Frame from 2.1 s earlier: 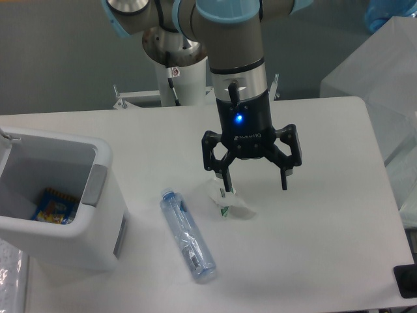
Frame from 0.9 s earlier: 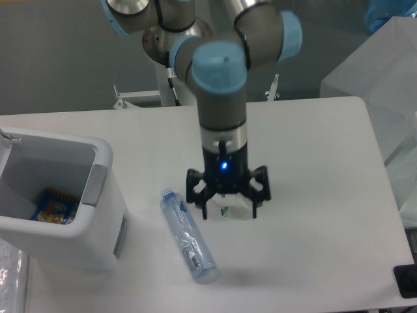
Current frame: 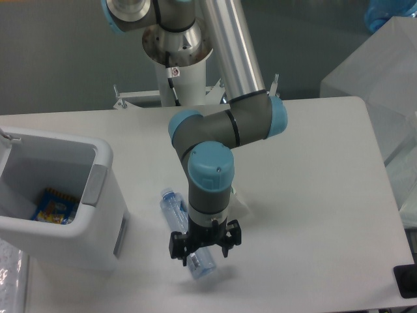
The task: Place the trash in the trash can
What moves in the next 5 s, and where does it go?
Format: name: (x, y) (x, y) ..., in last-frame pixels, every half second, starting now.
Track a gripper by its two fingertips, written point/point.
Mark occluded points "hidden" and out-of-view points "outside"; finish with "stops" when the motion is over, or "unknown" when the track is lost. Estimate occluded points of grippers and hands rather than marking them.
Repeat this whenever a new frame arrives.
clear plastic bottle: (188, 236) (188, 236) (188, 236) (188, 236) (188, 236) (188, 236) (189, 237) (191, 237) (192, 237) (195, 237) (212, 239)
gripper: (223, 255)/(185, 262) (222, 260)/(185, 272) (223, 263)/(188, 276) (218, 265)/(183, 276) (217, 264)/(183, 275) (216, 265)/(186, 275) (214, 267)/(189, 276) (215, 267)/(191, 275) (216, 267)/(192, 275) (217, 268)/(194, 276) (239, 271)/(213, 280)

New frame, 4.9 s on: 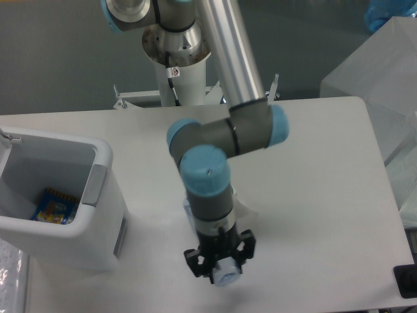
clear plastic bottle: (208, 239) (240, 239) (201, 217) (74, 179) (25, 186) (29, 201) (35, 207) (42, 201) (50, 199) (69, 196) (75, 195)
gripper: (232, 270)/(206, 278) (284, 274)/(250, 286) (242, 245)/(196, 255) (108, 213)/(53, 215) (29, 218)/outside (24, 223)/outside (34, 227)/outside (51, 209)/(8, 205) (60, 196)/(16, 191) (107, 186)/(48, 186) (228, 191)/(183, 203)

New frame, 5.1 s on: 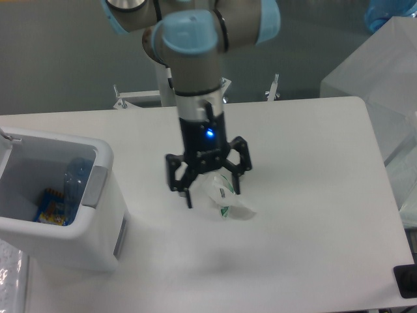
white and green plastic wrapper: (227, 199) (227, 199) (227, 199) (228, 199) (230, 199) (232, 200) (236, 202) (238, 210) (219, 214) (177, 201) (95, 193)
gripper: (237, 194)/(193, 206) (248, 200)/(211, 213) (244, 195)/(210, 209) (247, 192)/(216, 207) (244, 198)/(221, 208) (239, 200)/(224, 207) (235, 203)/(228, 206) (234, 205)/(229, 207) (229, 231)/(223, 233) (179, 195)/(170, 195) (74, 174)/(63, 172)

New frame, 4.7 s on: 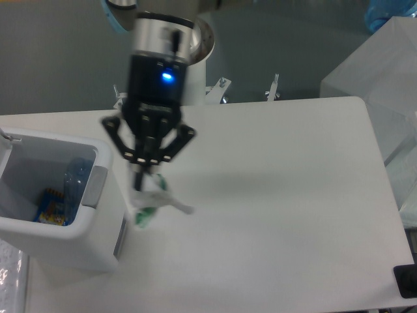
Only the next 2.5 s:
white and green plastic wrapper: (154, 197) (66, 192) (55, 207) stops
gripper: (144, 186)/(134, 186) (49, 172)/(37, 169) (33, 175)/(0, 165) (56, 178)/(8, 164) (172, 178)/(114, 172) (264, 183)/(210, 179)

